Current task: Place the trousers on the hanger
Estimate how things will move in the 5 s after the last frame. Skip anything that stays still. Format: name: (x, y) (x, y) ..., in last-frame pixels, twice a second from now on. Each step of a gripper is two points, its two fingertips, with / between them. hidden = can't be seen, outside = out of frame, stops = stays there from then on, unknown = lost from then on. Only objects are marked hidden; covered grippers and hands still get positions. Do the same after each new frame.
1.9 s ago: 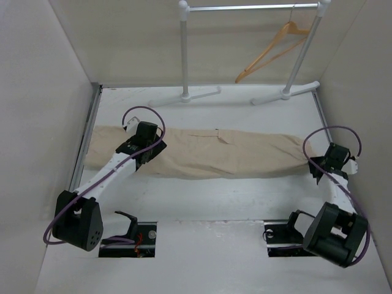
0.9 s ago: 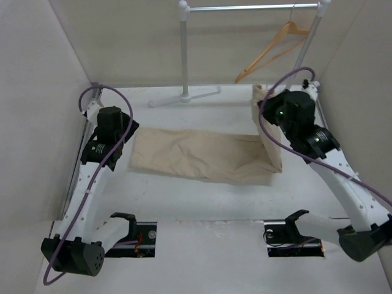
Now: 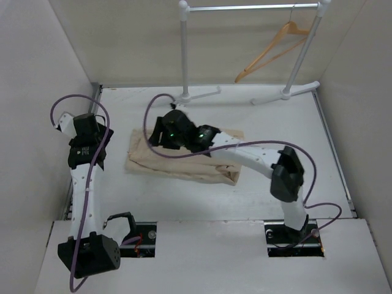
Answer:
robot's left gripper: (99, 143)/(106, 132) (161, 143)/(171, 138) (203, 127)/(212, 124) (224, 137)/(234, 136) (220, 142)/(229, 141) (222, 143)/(231, 142) (224, 144)/(232, 143) (210, 142)/(218, 139) (202, 140)/(210, 138) (185, 140)/(189, 138) (181, 143)/(185, 141)
robot's right gripper: (151, 140)/(162, 141) (226, 149)/(226, 149) (231, 160)/(237, 162) (231, 173)/(233, 173) (232, 180)/(239, 182) (234, 165)/(237, 166) (237, 179)/(240, 180) (227, 162)/(227, 162) (224, 159)/(232, 165) (261, 65)/(267, 70) (253, 60)/(261, 66)

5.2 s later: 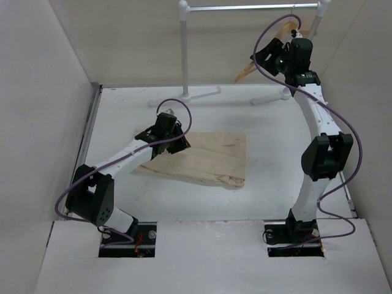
beige trousers: (189, 157) (189, 157) (189, 157) (189, 157) (189, 157) (189, 157) (189, 157) (189, 157) (189, 157) (189, 157) (181, 155)
wooden hanger: (279, 47) (278, 40) (277, 34) (268, 70) (261, 96) (255, 119) (251, 137) (246, 156) (245, 155) (242, 155) (222, 154)
robot's left gripper: (185, 147)/(189, 145) (184, 147)/(188, 145) (182, 134)/(189, 131) (193, 100)/(203, 95) (236, 101)/(252, 101) (247, 106)/(255, 107) (245, 130)/(248, 130) (240, 143)/(243, 142) (237, 144)/(240, 144) (235, 146)/(237, 145) (218, 144)/(221, 143)
robot's right gripper: (252, 57)/(260, 63) (243, 62)/(245, 64) (241, 59)/(243, 61) (237, 97)/(239, 99) (230, 132)/(232, 133) (231, 148)/(233, 149) (248, 154)/(253, 157) (252, 153)/(254, 154) (240, 156)/(246, 160) (240, 159)/(241, 160) (251, 143)/(251, 143)

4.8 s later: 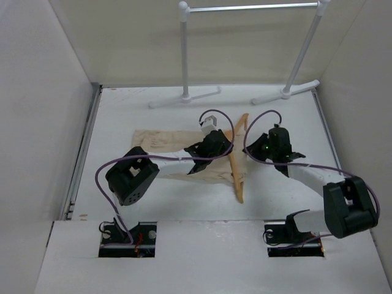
beige trousers: (190, 156) (169, 153) (167, 153) (177, 155) (187, 156) (198, 144) (209, 127) (216, 131) (216, 128) (236, 112) (255, 88)
wooden hanger: (237, 155) (202, 153) (203, 154) (195, 154) (187, 154) (193, 130) (203, 110) (211, 114) (215, 109) (236, 77) (266, 47)
robot's left gripper: (229, 145)/(232, 144) (196, 142)/(198, 142) (196, 143)/(199, 142) (178, 144)/(181, 143) (179, 144)/(181, 144) (190, 120)/(193, 120) (198, 86)/(202, 85) (209, 94)/(212, 94) (204, 85)/(218, 84) (158, 84)/(183, 76) (157, 131)/(178, 122)
robot's right gripper: (244, 150)/(244, 150) (256, 141)/(258, 143) (218, 163)/(219, 164) (244, 146)/(244, 146) (245, 160)/(248, 163) (238, 134)/(247, 138) (213, 122)/(223, 120) (191, 135)/(197, 133) (200, 125)/(202, 126) (216, 89)/(218, 91) (240, 55)/(241, 58)

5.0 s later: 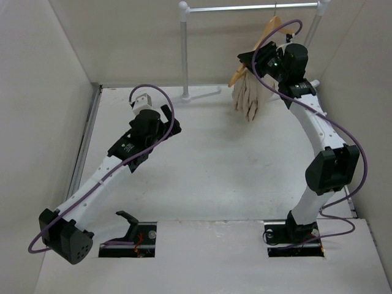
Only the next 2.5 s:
beige trousers: (255, 88) (262, 86) (268, 85) (268, 77) stops
wooden hanger: (267, 47) (273, 47) (279, 48) (278, 44) stops
robot's left gripper: (157, 131)/(178, 122) (159, 138)/(179, 129) (159, 140)/(179, 130) (157, 140)/(176, 130) (161, 137)/(181, 127) (176, 143)/(197, 136)
robot's right gripper: (240, 55)/(241, 58) (251, 50)/(252, 54) (254, 56)/(256, 61) (259, 51)/(264, 66) (274, 74)/(284, 87) (271, 142)/(284, 156)

